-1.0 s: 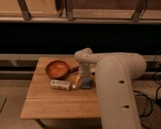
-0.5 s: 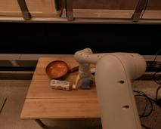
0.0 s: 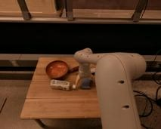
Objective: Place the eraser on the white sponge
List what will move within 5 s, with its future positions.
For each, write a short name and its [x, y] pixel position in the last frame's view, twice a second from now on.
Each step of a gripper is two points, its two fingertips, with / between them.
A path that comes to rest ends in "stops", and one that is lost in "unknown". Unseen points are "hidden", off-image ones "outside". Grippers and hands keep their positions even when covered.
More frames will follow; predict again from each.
robot's right gripper: [77, 86]/[92, 83] [77, 86]/[92, 83] [77, 86]/[92, 83] [71, 81]/[84, 76] [62, 73]/[76, 70] [68, 67]/[83, 71] [70, 66]/[84, 72] [76, 64]/[89, 70] [80, 65]/[92, 73] [84, 67]/[96, 75] [84, 69]/[96, 77]

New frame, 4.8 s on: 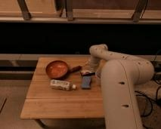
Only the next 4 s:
black and white wrapped bar: [88, 72] [88, 72] [88, 72] [89, 73] [87, 69] [85, 73] [84, 79] [86, 81] [86, 82]
robot's right gripper: [84, 68]/[96, 76] [84, 70]/[95, 78] [84, 73]/[92, 78] [87, 73]/[89, 75] [87, 69]/[88, 70] [83, 71]/[84, 71] [85, 78]/[86, 79] [87, 81]/[88, 82] [82, 81]/[91, 83]

